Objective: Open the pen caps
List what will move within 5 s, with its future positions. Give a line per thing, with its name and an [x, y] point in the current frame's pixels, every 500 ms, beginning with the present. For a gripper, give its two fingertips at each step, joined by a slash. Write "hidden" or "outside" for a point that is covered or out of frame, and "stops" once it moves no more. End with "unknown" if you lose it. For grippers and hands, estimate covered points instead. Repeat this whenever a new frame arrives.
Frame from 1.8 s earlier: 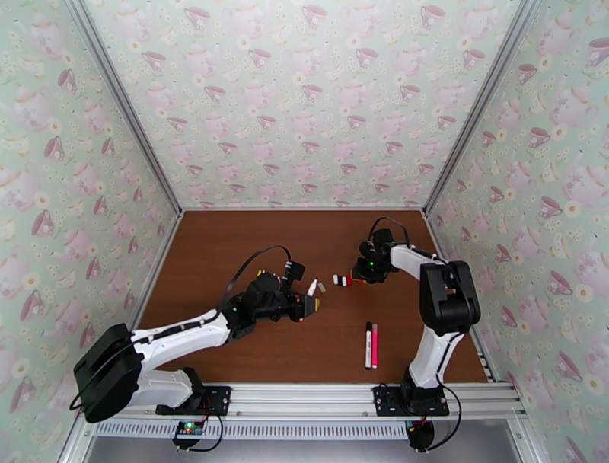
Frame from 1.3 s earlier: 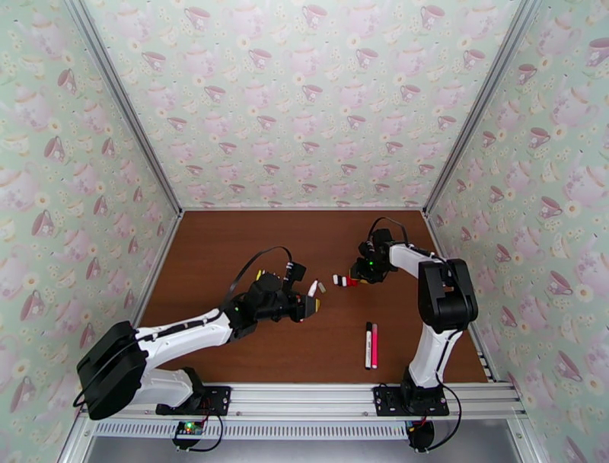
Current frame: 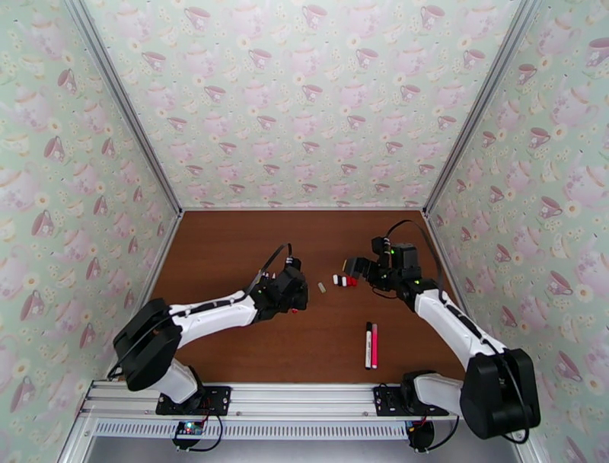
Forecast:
white marker with red end: [296, 293] [295, 291] [287, 291] [283, 292] [283, 294] [282, 294] [282, 294] [282, 294] [282, 294] [282, 294] hidden
left gripper: [304, 298]/[303, 299] [304, 300]/[301, 300] [300, 302]/[297, 301] [298, 301]/[294, 300] [296, 300]/[291, 299] [294, 297]/[287, 298] [299, 289]/[293, 293] [313, 292]/[307, 295] [319, 294]/[313, 297] stops
right gripper: [344, 266]/[349, 271] [343, 279]/[347, 283] [344, 280]/[348, 284] [344, 280]/[348, 284] [343, 281]/[348, 285] [343, 282]/[348, 286] [352, 288]/[357, 292] [358, 304]/[363, 307] [361, 317]/[367, 319] stops

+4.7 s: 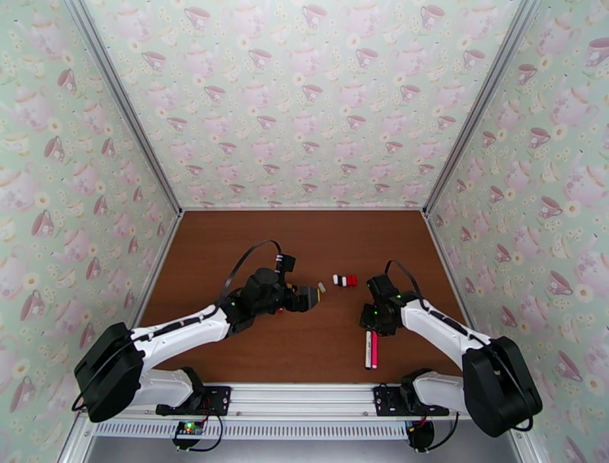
white marker with black end: [368, 347] [366, 346] [362, 341] [347, 320] [332, 308] [325, 307] stops
black marker cap: [369, 327] [367, 326] [363, 321] [351, 300] [337, 287] [332, 286] stops
left gripper: [319, 295]/[313, 298] [320, 297]/[314, 300] [321, 299]/[315, 302] [325, 304]/[319, 305] [337, 310]/[330, 311] [335, 309]/[329, 310] [333, 309]/[328, 310] stops
right gripper: [361, 321]/[367, 322] [360, 321]/[364, 321] [357, 316]/[359, 317] [346, 295]/[348, 297] [335, 283]/[336, 284] [329, 281]/[331, 283] [327, 281]/[329, 282] stops

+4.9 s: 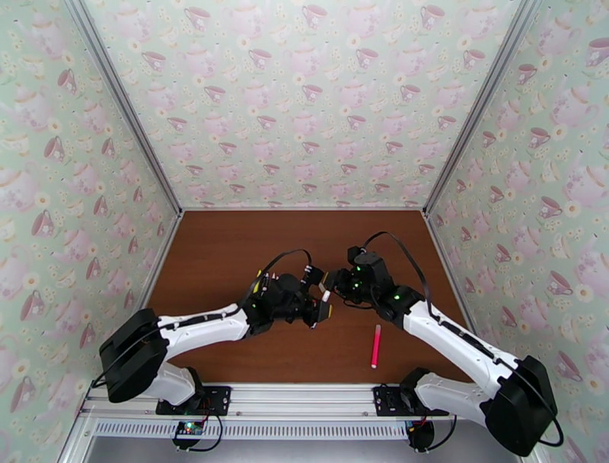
white marker with black end: [321, 306] [320, 307] [322, 307] [311, 302] [301, 296] [296, 295] [296, 296] stops
black marker cap: [330, 286] [332, 287] [334, 287] hidden hidden hidden hidden hidden hidden [355, 282] [354, 282]
left gripper: [330, 312]/[327, 312] [329, 313]/[326, 313] [330, 313]/[327, 313] [321, 307]/[318, 307] [311, 300]/[308, 301] [306, 297]/[304, 299] [306, 298]/[304, 300] [306, 299]/[304, 301] stops
right gripper: [324, 278]/[327, 280] [326, 278]/[329, 280] [329, 277]/[332, 279] [342, 276]/[345, 278] [355, 274]/[357, 276] [360, 270]/[362, 272] [359, 268]/[361, 270] [356, 270]/[358, 272] [353, 273]/[356, 275] [350, 275]/[355, 278] [345, 272]/[351, 277]

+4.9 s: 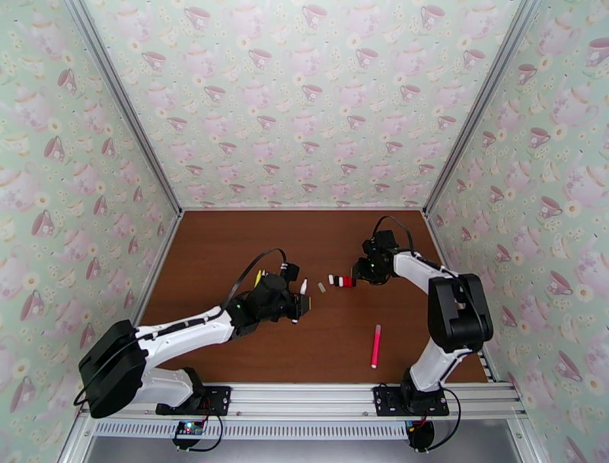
white marker with black end: [300, 301] [290, 297] [285, 298] [284, 298] [284, 299] [284, 299] [286, 298] [289, 297] stops
left gripper: [310, 303]/[307, 304] [301, 299]/[299, 300] [295, 300]/[293, 301] [294, 300]/[292, 302] [294, 300]/[292, 302] [295, 301]/[292, 303] [296, 301]/[293, 303] [299, 302]/[296, 302] [301, 302]/[298, 302] stops
right gripper: [351, 272]/[357, 276] [323, 275]/[327, 279] [315, 281]/[322, 284] [314, 283]/[323, 284] [316, 282]/[324, 282] [319, 280]/[326, 280] [321, 282]/[327, 282] [322, 287]/[328, 288] [324, 292]/[328, 293] [324, 293]/[329, 296] [326, 299]/[331, 301]

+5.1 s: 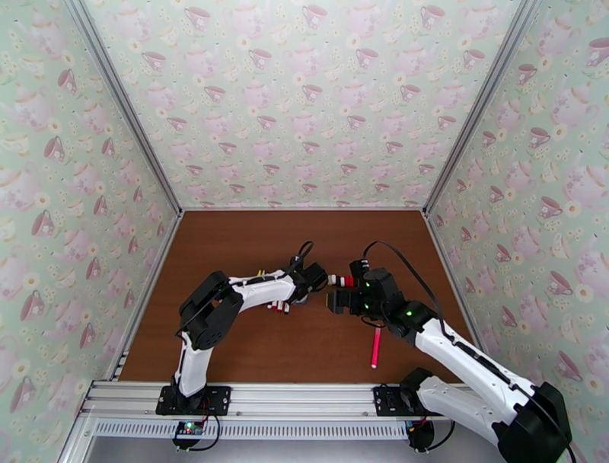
pink highlighter: [376, 348] [376, 348] [376, 348] [376, 348] [376, 348] [371, 340] [351, 315] [336, 300] [329, 297] [326, 296] [324, 297]
left gripper: [303, 299]/[298, 299] [303, 297]/[295, 297] [304, 294]/[299, 297] [310, 293]/[304, 296] [316, 292]/[310, 295] [321, 295]/[315, 298] [328, 299]/[323, 301] [338, 306]/[332, 307] [337, 305]/[334, 306] [334, 305]/[331, 306] [331, 307]/[329, 307]
right gripper: [326, 300]/[331, 302] [340, 300]/[344, 303] [366, 311]/[371, 313] [368, 316]/[372, 319] [369, 322]/[372, 324] [368, 318]/[371, 320] [352, 293]/[353, 295] [340, 279]/[342, 281] [334, 276]/[336, 278] [330, 276]/[332, 278] [325, 275]/[328, 277]

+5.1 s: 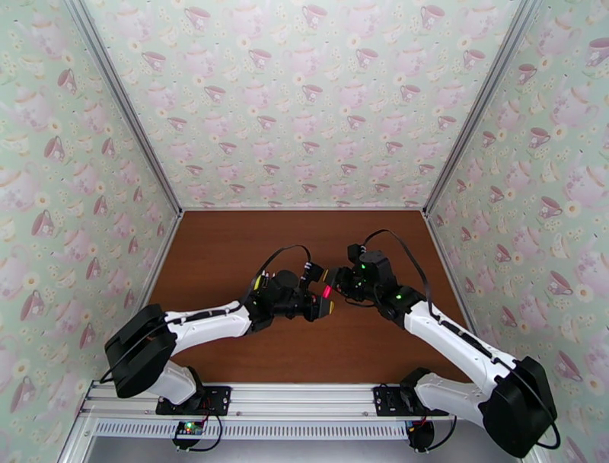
pink highlighter: [324, 298] [324, 297] [331, 293] [336, 292] [336, 291] [337, 301] [324, 300] [304, 295] [297, 294] [301, 297] [304, 299]
left gripper: [331, 308]/[328, 308] [332, 308]/[329, 308] [339, 305]/[336, 305] [343, 305]/[340, 305] [343, 302]/[340, 302] [343, 313]/[340, 313] [330, 312]/[327, 312] [313, 305]/[310, 306] [307, 304]/[304, 305] [310, 306]/[307, 307] [313, 308]/[310, 309]
right gripper: [324, 275]/[327, 277] [326, 275]/[329, 277] [335, 272]/[338, 274] [339, 271]/[342, 273] [339, 269]/[342, 271] [345, 258]/[348, 260] [348, 262]/[351, 264] [350, 287]/[353, 289] [353, 293]/[355, 295] [357, 284]/[359, 286] [360, 276]/[363, 278]

